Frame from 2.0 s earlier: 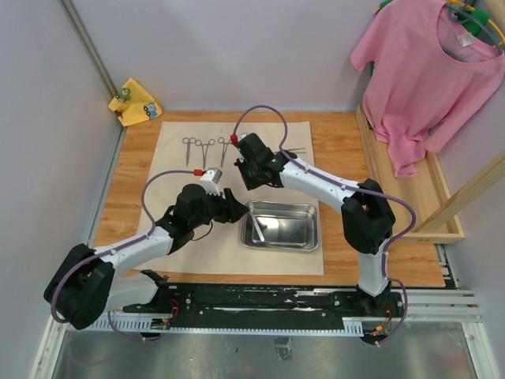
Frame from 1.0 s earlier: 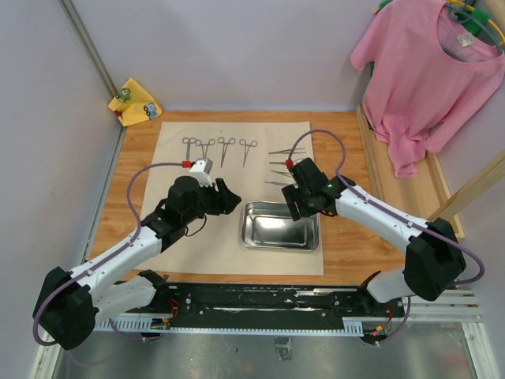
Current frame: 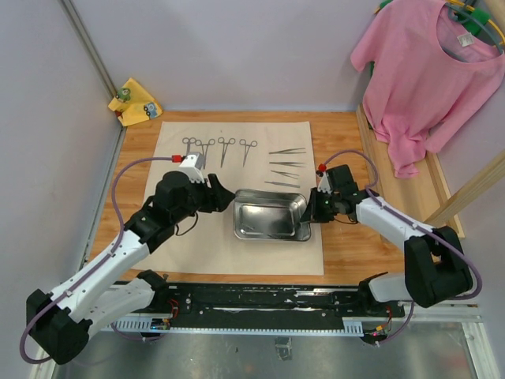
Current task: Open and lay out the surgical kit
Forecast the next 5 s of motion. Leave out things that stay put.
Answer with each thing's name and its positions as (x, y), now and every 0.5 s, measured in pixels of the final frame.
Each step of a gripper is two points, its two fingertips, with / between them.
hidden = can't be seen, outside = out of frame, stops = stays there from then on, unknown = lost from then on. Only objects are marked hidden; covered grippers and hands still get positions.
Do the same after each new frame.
steel tray: (272, 216) (265, 212) (269, 211) (271, 216) (271, 231) (274, 244) (267, 241) stops
steel scalpel handle: (257, 232) (258, 230) (265, 231) (269, 236) (260, 252) (254, 263) (245, 258) (259, 259) (264, 261) stops
robot's left gripper: (220, 193)/(234, 194) (218, 191)/(232, 192) (218, 192)/(233, 193) (226, 203)/(239, 204) (225, 202)/(239, 203) (229, 202)/(242, 204) (230, 204)/(243, 206) (229, 203)/(242, 206) (223, 200)/(237, 201) (211, 199)/(225, 199) (199, 207)/(214, 206)
robot's right gripper: (301, 220)/(302, 221) (287, 224)/(287, 224) (299, 208)/(300, 208) (307, 207)/(308, 207) (300, 212)/(301, 212) (307, 232)/(308, 231) (297, 229)/(298, 229) (297, 234)/(305, 234) (283, 215)/(298, 211) (250, 239)/(263, 231) (239, 235)/(247, 229)

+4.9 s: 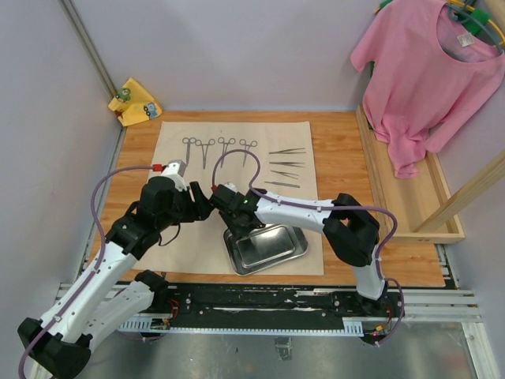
steel tray: (266, 242) (265, 241) (265, 242) (263, 238) (259, 224) (266, 224) (272, 235) (269, 237) (264, 240) (260, 239) (260, 238)
steel scalpel handle: (264, 261) (263, 259) (264, 260) (261, 256) (267, 238) (288, 230) (299, 231) (293, 232) (286, 237) (280, 240) (278, 240)
robot's left gripper: (200, 206)/(215, 205) (200, 205)/(215, 205) (205, 204)/(219, 203) (208, 205)/(222, 205) (208, 199)/(222, 199) (209, 198)/(223, 198) (218, 209)/(231, 209) (239, 226)/(251, 228) (252, 231)/(265, 233) (256, 229)/(269, 230) (259, 220)/(273, 221)
robot's right gripper: (239, 235)/(248, 229) (241, 235)/(253, 228) (291, 227)/(306, 222) (293, 234)/(294, 233) (285, 228)/(286, 229) (291, 230)/(292, 230) (307, 225)/(308, 225) (304, 223)/(305, 223) (301, 230)/(302, 230) (291, 233)/(295, 233) (285, 227)/(302, 226)

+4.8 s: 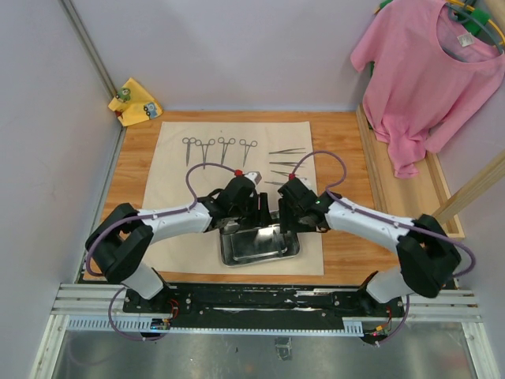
steel tray: (260, 238) (260, 238) (256, 238) (244, 238) stops
steel scalpel handle: (278, 240) (278, 240) (275, 241) (264, 245) (264, 246) (264, 246) (263, 246) (262, 246) stops
robot's right gripper: (283, 229)/(299, 229) (310, 234)/(313, 233) (298, 240)/(298, 240) (283, 256)/(284, 255) (294, 248)/(295, 248) (301, 251)/(302, 251) (303, 253)/(304, 252) (304, 254)/(305, 254) (297, 253)/(299, 252) (280, 240)/(287, 239) (270, 236)/(276, 235)

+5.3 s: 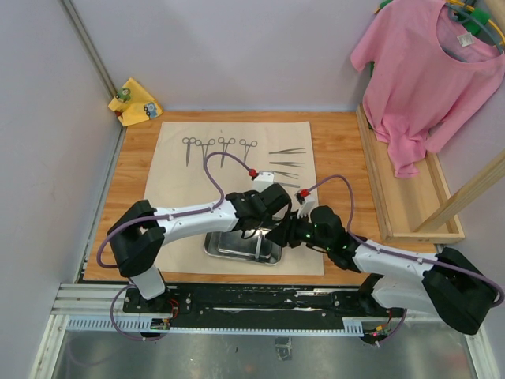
steel scalpel handle: (259, 243) (259, 240) (260, 237) (268, 237) (285, 240) (297, 291) (293, 294) (287, 292) (284, 290) (284, 287) (289, 234)
robot's left gripper: (263, 217)/(264, 217) (264, 216)/(264, 216) (266, 212)/(266, 212) (252, 198)/(264, 198) (246, 182)/(261, 185) (268, 238)/(273, 244) (274, 255)/(274, 259) (275, 262)/(275, 264) (274, 268)/(274, 268) (275, 267)/(275, 267) (275, 216)/(275, 216)
robot's right gripper: (266, 234)/(272, 233) (261, 232)/(266, 231) (258, 231)/(261, 230) (257, 229)/(257, 229) (284, 236)/(284, 236) (296, 292)/(295, 292) (288, 294)/(288, 294) (283, 291)/(283, 291) (280, 289)/(280, 289) (283, 280)/(284, 277) (306, 227)/(316, 226)

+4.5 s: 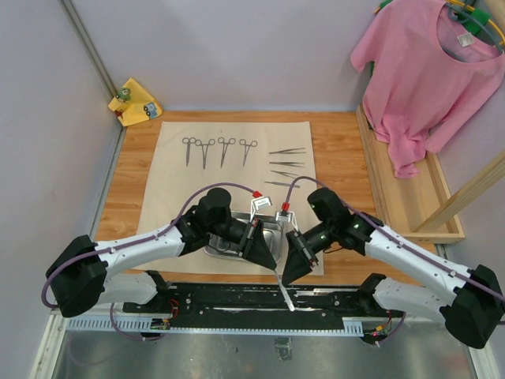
steel scalpel handle: (284, 290) (289, 237) (288, 191) (284, 186) (286, 193) (286, 195) stops
robot's left gripper: (275, 268)/(275, 268) (275, 220)/(275, 220) (272, 184)/(272, 184) (270, 182)/(270, 182) (272, 189)/(272, 189) (271, 192)/(273, 189) (267, 197)/(273, 189) (261, 197)/(271, 188) (238, 164)/(259, 157) (165, 181)/(191, 173) (152, 183)/(177, 175)
robot's right gripper: (282, 283)/(282, 279) (305, 229)/(314, 229) (313, 218)/(329, 216) (311, 222)/(327, 220) (309, 223)/(325, 220) (309, 225)/(324, 222) (307, 226)/(324, 223) (306, 228)/(324, 226) (317, 216)/(340, 213) (334, 198)/(362, 197) (353, 189)/(382, 192)

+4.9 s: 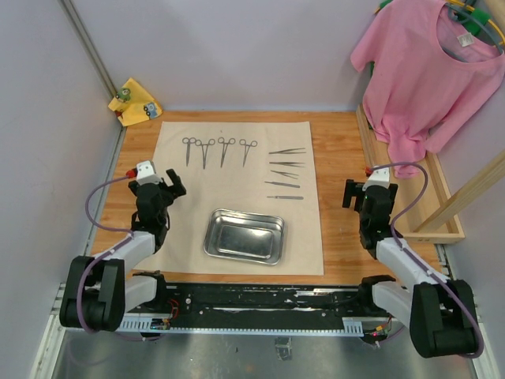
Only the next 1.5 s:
robot's left gripper: (153, 184)/(178, 176) (149, 172)/(175, 166) (150, 176)/(176, 172) (157, 186)/(182, 184)

